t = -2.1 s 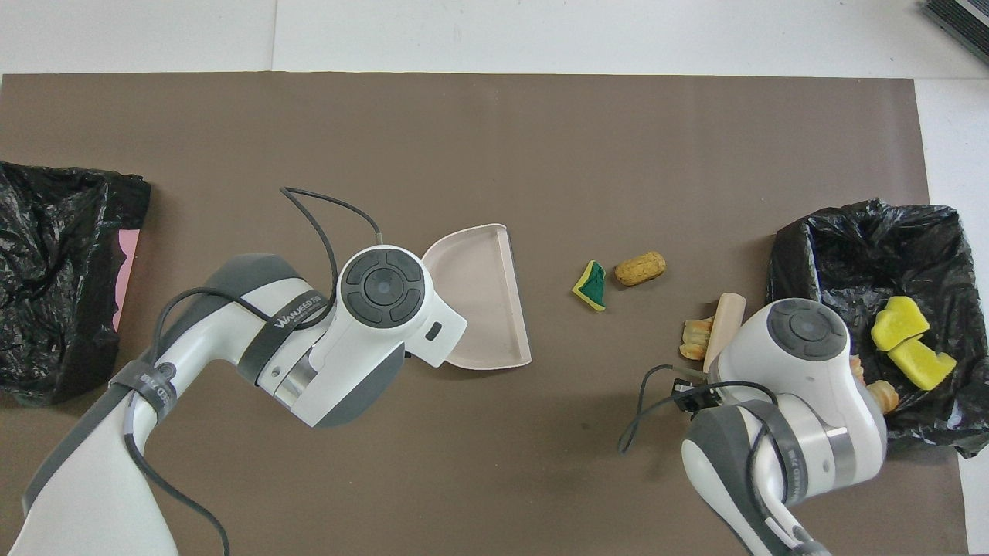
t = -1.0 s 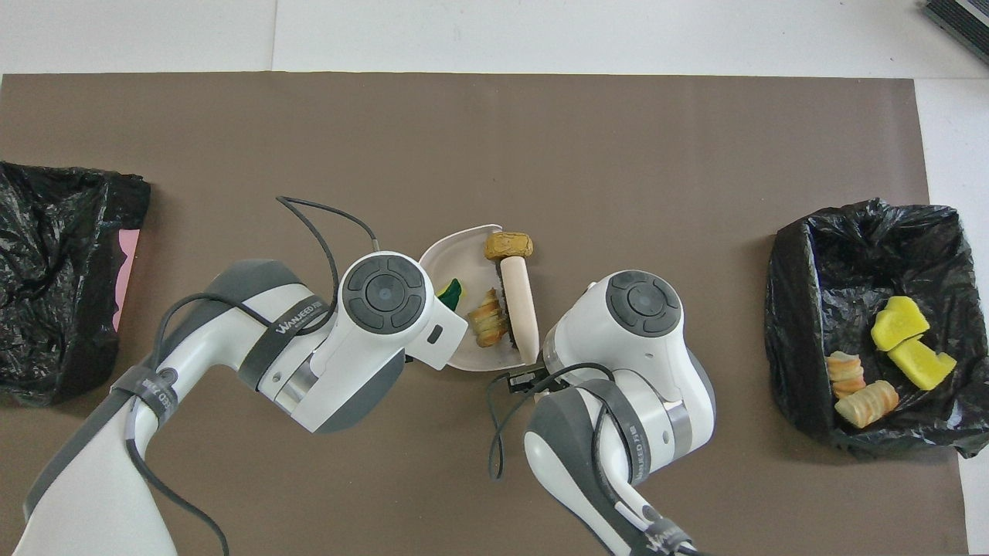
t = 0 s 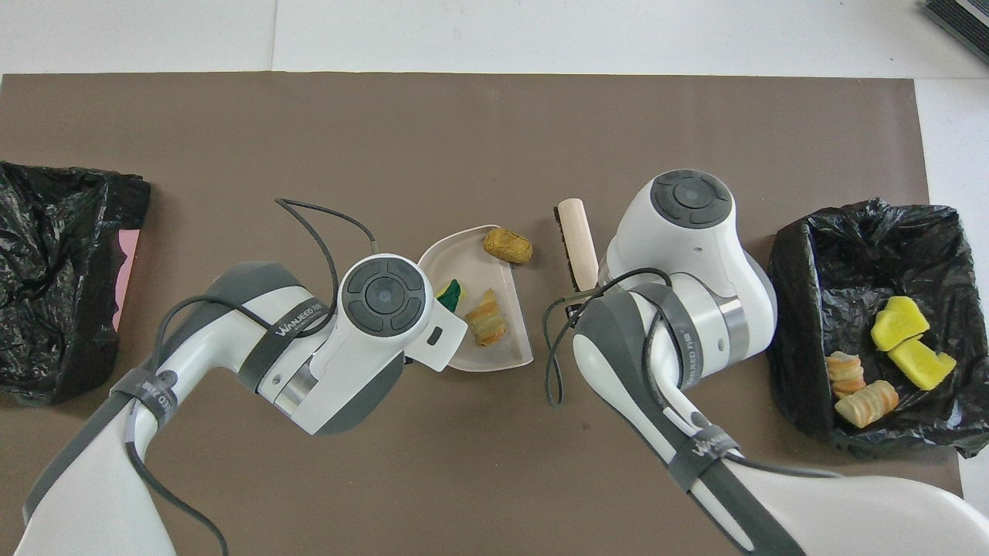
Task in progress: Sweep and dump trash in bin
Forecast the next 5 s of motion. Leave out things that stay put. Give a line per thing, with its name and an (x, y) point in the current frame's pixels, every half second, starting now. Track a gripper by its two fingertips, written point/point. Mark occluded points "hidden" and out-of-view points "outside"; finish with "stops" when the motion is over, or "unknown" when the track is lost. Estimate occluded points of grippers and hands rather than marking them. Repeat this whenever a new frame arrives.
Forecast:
beige dustpan: (450, 304) (443, 307) (419, 305) (314, 297) (180, 288) (45, 278) hidden hidden hidden hidden hidden
beige hand brush: (593, 300) (525, 320) (551, 308) (538, 336) (500, 383) (461, 429) (451, 446) stops
green and yellow sponge: (448, 295) (443, 299) (418, 297) hidden hidden hidden hidden hidden hidden (2, 330) (2, 330)
brown nugget: (507, 244) (466, 266) (433, 269) (325, 261) (186, 251) (48, 241) hidden hidden (3, 274) (13, 265) (14, 264)
striped croissant piece: (487, 318) (482, 321) (456, 320) (348, 314) (210, 306) (73, 299) hidden hidden hidden hidden hidden
robot's left gripper: (395, 327)/(391, 308) (391, 335)/(386, 316) (377, 330)/(373, 311) (273, 312)/(269, 292) (115, 309)/(109, 287) outside outside outside outside outside outside
robot's right gripper: (608, 325)/(593, 329) (537, 349)/(523, 354) (566, 337)/(552, 340) (565, 368)/(549, 370) (476, 452)/(459, 452) (458, 479)/(442, 480) (476, 455)/(420, 453) (558, 379)/(491, 375) (695, 291)/(627, 302) (856, 246)/(783, 265) (958, 244)/(874, 257)

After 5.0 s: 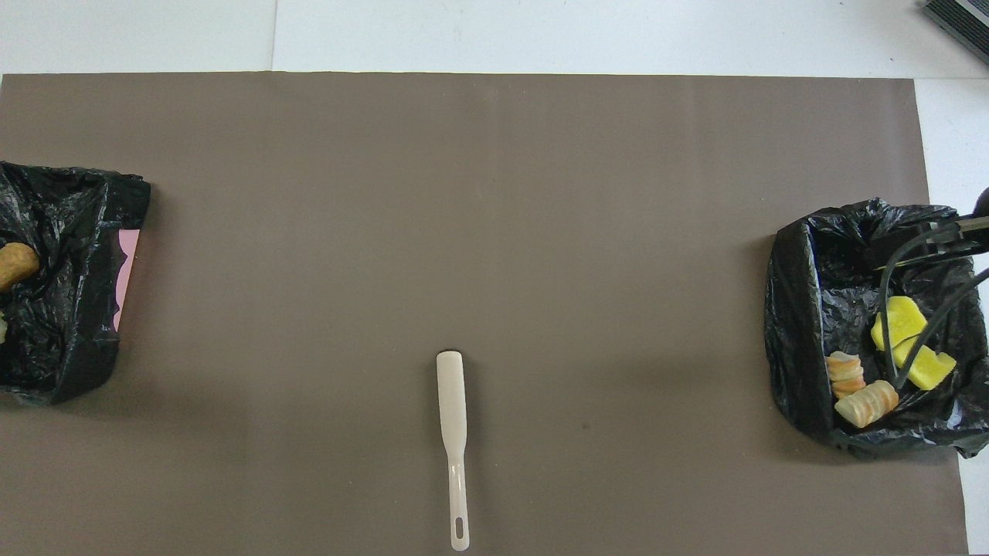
beige dustpan: hidden (2, 270) (97, 268) (236, 250) (355, 227) (430, 215) (449, 222) stops
robot's left gripper: outside outside outside (212, 300)/(195, 288) (365, 275)/(345, 270) (431, 255)/(411, 254) (459, 264)/(440, 264) (472, 261)/(426, 264) (415, 235)/(353, 236) (274, 248)/(196, 243) (138, 258)/(46, 246)

